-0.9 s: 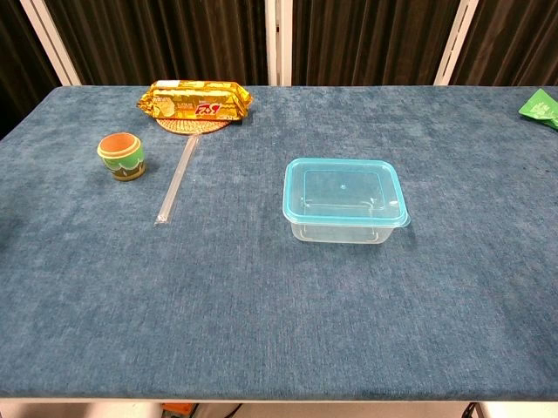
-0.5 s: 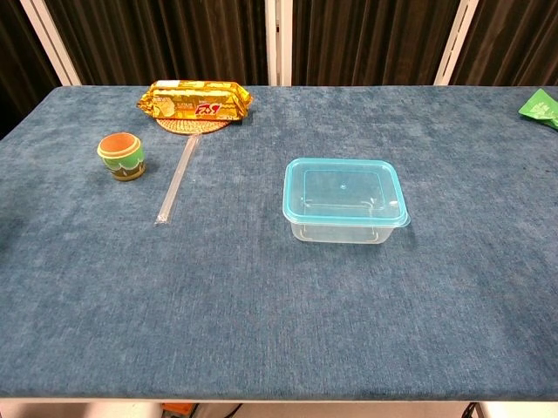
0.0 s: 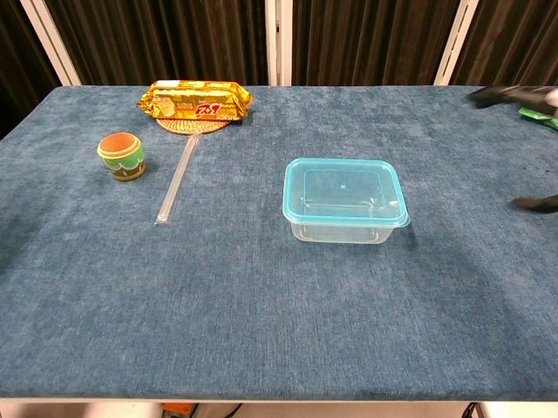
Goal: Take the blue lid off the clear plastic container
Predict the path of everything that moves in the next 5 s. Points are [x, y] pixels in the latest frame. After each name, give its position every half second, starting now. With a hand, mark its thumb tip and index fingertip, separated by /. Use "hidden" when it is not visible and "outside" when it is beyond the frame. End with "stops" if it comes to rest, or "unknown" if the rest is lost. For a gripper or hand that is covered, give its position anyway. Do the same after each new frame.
blue translucent lid: [344, 191] [344, 191] [296, 185] [277, 183] [277, 183] [281, 182] [286, 180] [291, 180] stops
clear plastic container: [343, 202] [343, 202] [295, 196] [276, 194] [276, 194] [280, 193] [285, 192] [291, 192] stops
left robot hand: outside outside outside [132, 196]/[187, 90] [219, 209]/[269, 120] [249, 223]/[292, 138] [267, 223]/[304, 153] [275, 222]/[306, 160] [276, 223]/[309, 156] [274, 224]/[312, 139] [273, 224]/[314, 137]
right robot hand: [511, 203]/[469, 98] [417, 207]/[375, 114] [358, 202]/[311, 111] [420, 152]/[368, 33] [521, 157]/[475, 17] [491, 187]/[440, 63] [439, 198]/[393, 86] [365, 214]/[323, 107] [345, 217]/[304, 111] stops

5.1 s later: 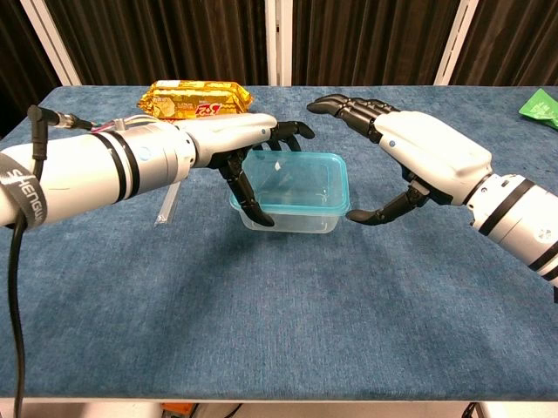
blue translucent lid: [290, 181] [291, 181] [290, 178] [290, 176] [290, 174] [292, 166] [301, 164] [311, 155] [363, 109] [415, 105] [432, 130]
clear plastic container: [290, 192] [291, 192] [290, 190] [290, 188] [290, 187] [295, 181] [303, 186] [313, 198] [324, 197] [317, 198] [317, 198]
left robot hand: [273, 225]/[314, 137] [274, 224]/[314, 137] [273, 224]/[312, 137] [272, 224]/[312, 136] [273, 224]/[313, 137] [276, 223]/[316, 131] [271, 221]/[315, 131] [240, 206]/[283, 115] [180, 171]/[212, 75] [106, 148]/[124, 50] [63, 147]/[75, 49]
right robot hand: [346, 215]/[307, 107] [341, 219]/[300, 113] [337, 210]/[298, 100] [335, 202]/[297, 88] [333, 192]/[299, 79] [332, 171]/[314, 135] [339, 172]/[330, 162] [356, 150]/[348, 142] [409, 86]/[403, 76] [445, 76]/[440, 53] [447, 97]/[438, 62]

